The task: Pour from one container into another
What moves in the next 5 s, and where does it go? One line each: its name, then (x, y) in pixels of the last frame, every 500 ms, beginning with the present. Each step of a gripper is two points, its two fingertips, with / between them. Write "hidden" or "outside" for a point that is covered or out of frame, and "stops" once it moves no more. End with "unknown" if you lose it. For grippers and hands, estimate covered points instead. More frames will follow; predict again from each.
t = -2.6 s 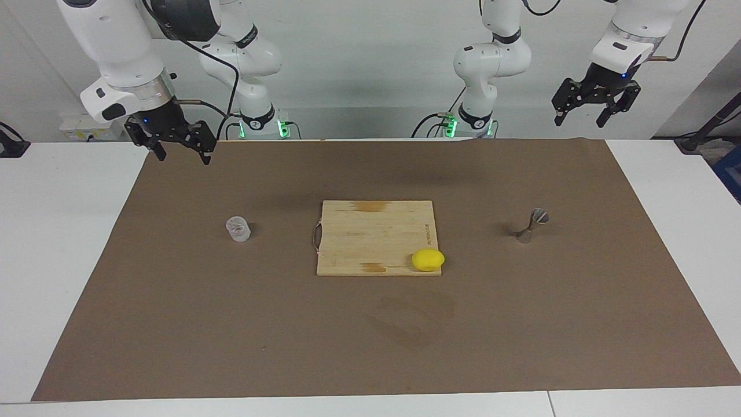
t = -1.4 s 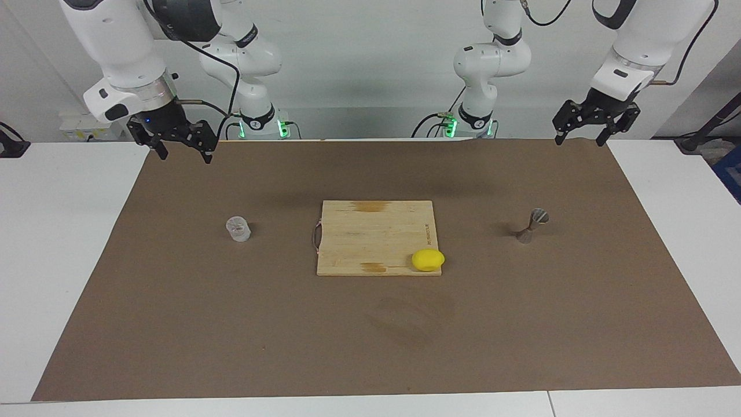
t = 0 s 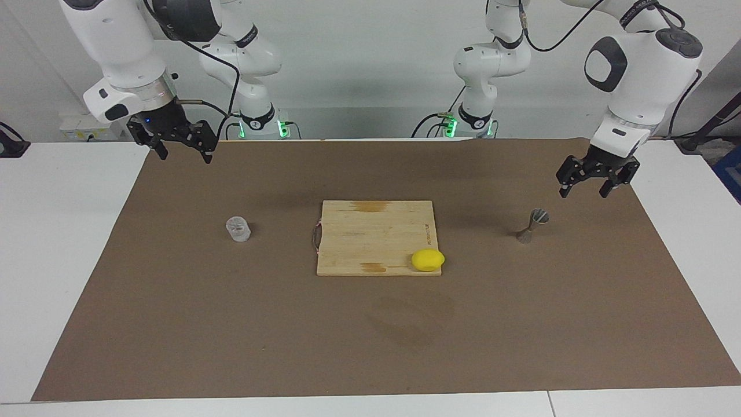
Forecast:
robot's left gripper: (565, 195)/(602, 194) (548, 188)/(585, 189) (546, 185)/(583, 187) (545, 174)/(577, 188) (550, 170)/(577, 196) (554, 172)/(574, 202) (549, 193)/(565, 224) (550, 201)/(568, 231) (544, 203)/(559, 232) stops

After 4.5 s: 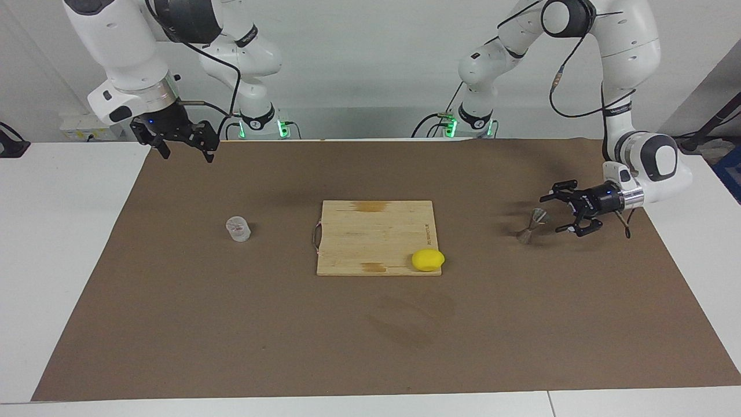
metal jigger: (533, 226) (533, 226) (533, 226) (533, 226) (533, 226) (533, 226) (533, 226) (533, 226) (520, 222) (481, 214) (432, 209)
robot's left gripper: (542, 202)/(558, 229) (541, 205)/(556, 232) (537, 204)/(551, 231) (535, 203)/(550, 230) (533, 204)/(548, 231) (531, 205)/(544, 230) (532, 211)/(540, 226) (532, 211)/(540, 226) (521, 205)/(527, 221) (485, 194)/(489, 211) (430, 193)/(433, 209)

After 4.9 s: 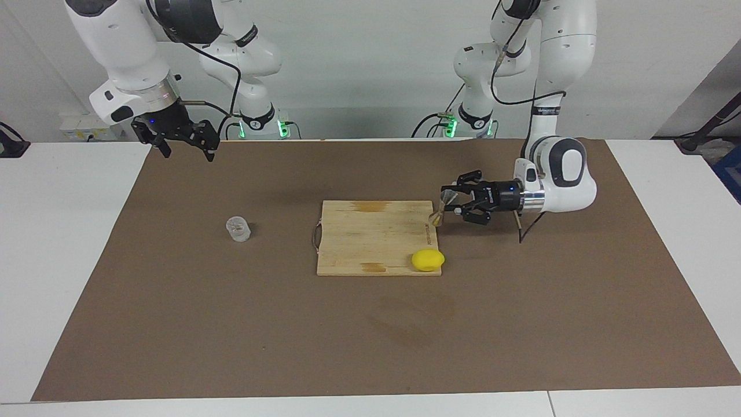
metal jigger: (442, 209) (401, 210) (364, 212) (357, 216) stops
robot's left gripper: (443, 192)/(445, 208) (390, 192)/(394, 209) (356, 198)/(362, 213) (348, 200)/(354, 213) (349, 204)/(355, 218) (353, 201)/(363, 223) (374, 201)/(386, 226) (431, 197)/(443, 219) (518, 188)/(530, 211) (587, 179)/(604, 207) (596, 178)/(624, 206)
robot's right gripper: (170, 155)/(210, 158) (170, 155)/(210, 158) (170, 155)/(210, 158) (170, 154)/(210, 158) (170, 154)/(210, 158) (170, 154)/(210, 158) (170, 154)/(210, 158) (160, 155)/(199, 160) (167, 174)/(194, 191) (194, 200)/(205, 225) (208, 214)/(212, 241)

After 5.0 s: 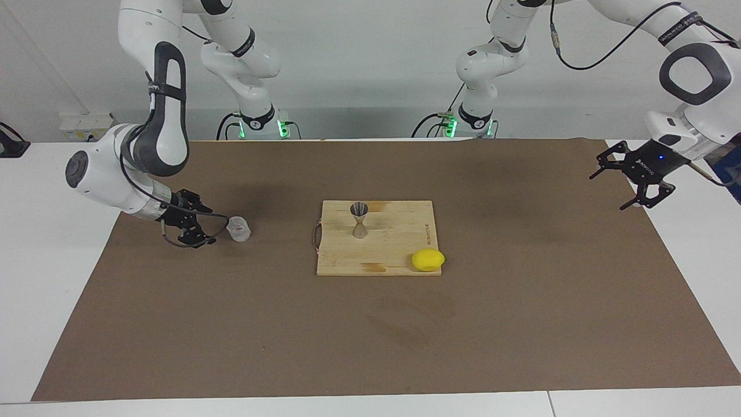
small clear cup: (237, 228) (237, 228) (237, 228) (239, 228) (253, 227) (288, 225) (319, 216) (327, 210) (326, 197) (320, 196) (324, 202)
robot's left gripper: (595, 178)/(623, 206) (582, 158)/(618, 177) (536, 117)/(577, 126) (534, 121)/(574, 126) (545, 143)/(585, 146) (551, 147)/(591, 150) (553, 153)/(592, 156) (549, 160)/(588, 162) stops
robot's right gripper: (210, 214)/(213, 241) (225, 218)/(228, 243) (235, 219)/(237, 244) (241, 226)/(242, 240) (252, 224)/(251, 239) (290, 223)/(288, 238) (316, 216)/(315, 231) (321, 211)/(322, 226) (319, 198)/(325, 211) (310, 196)/(320, 209) (315, 202)/(326, 215)

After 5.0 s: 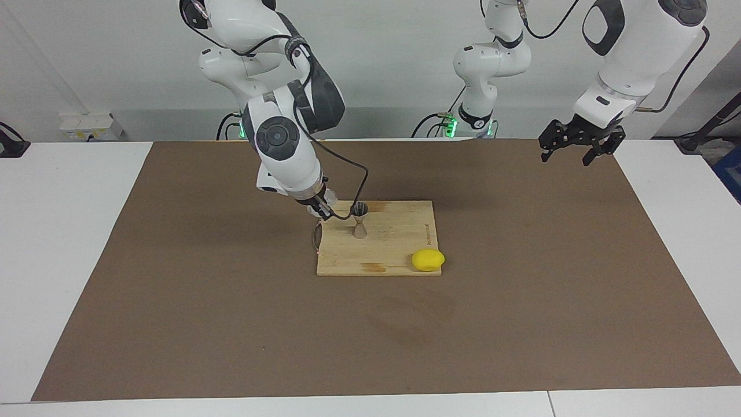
small clear cup: (323, 202) (328, 205) (336, 207) (336, 210) (337, 212) (339, 212) (341, 213) (345, 214) (346, 214) (345, 214) (338, 215)
robot's right gripper: (315, 202)/(325, 215) (321, 201)/(333, 213) (330, 203)/(342, 214) (329, 207)/(342, 219) (329, 210)/(343, 222) (331, 210)/(345, 221) (332, 212)/(347, 223) (334, 214)/(349, 224) (335, 214)/(350, 224) (336, 214)/(351, 223) (329, 215)/(344, 225)

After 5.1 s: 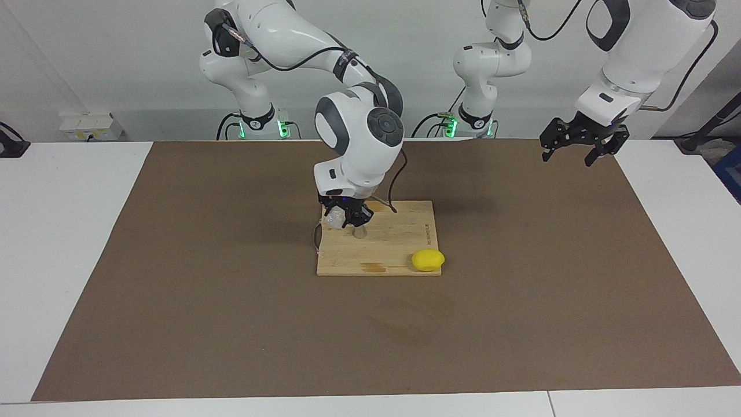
small clear cup: (336, 215) (321, 220) (294, 219) (254, 218) (220, 219) (218, 228) stops
robot's right gripper: (328, 215)/(343, 225) (322, 216)/(337, 227) (289, 222)/(303, 232) (244, 221)/(257, 228) (217, 222)/(228, 228) (216, 232)/(227, 238) (213, 231)/(226, 237) (200, 226)/(220, 234) (187, 218)/(211, 226) (182, 195)/(210, 203) (209, 187)/(244, 195)

